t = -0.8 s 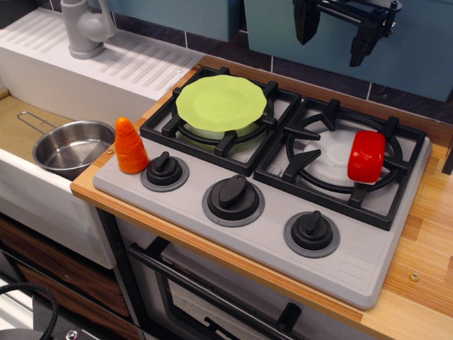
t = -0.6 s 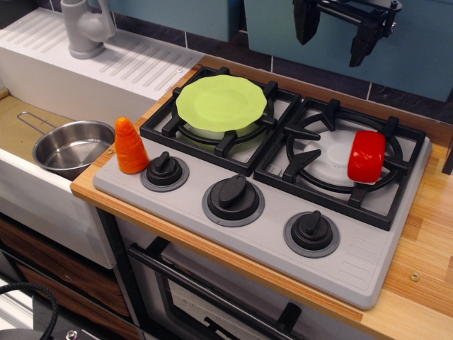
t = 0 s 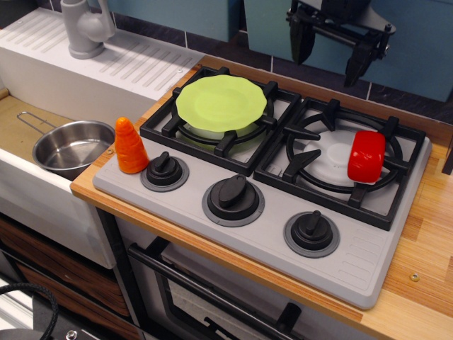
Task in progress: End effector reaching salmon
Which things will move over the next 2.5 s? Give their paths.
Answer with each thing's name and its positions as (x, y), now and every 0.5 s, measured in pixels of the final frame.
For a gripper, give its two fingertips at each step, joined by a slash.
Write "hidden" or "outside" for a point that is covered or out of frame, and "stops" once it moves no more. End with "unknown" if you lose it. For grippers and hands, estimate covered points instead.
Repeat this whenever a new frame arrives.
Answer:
black robot gripper: (299, 64)/(348, 86) (309, 76)/(363, 99) (318, 87)/(377, 110) (341, 99)/(403, 124) (346, 112)/(407, 139) (341, 129)/(399, 156)

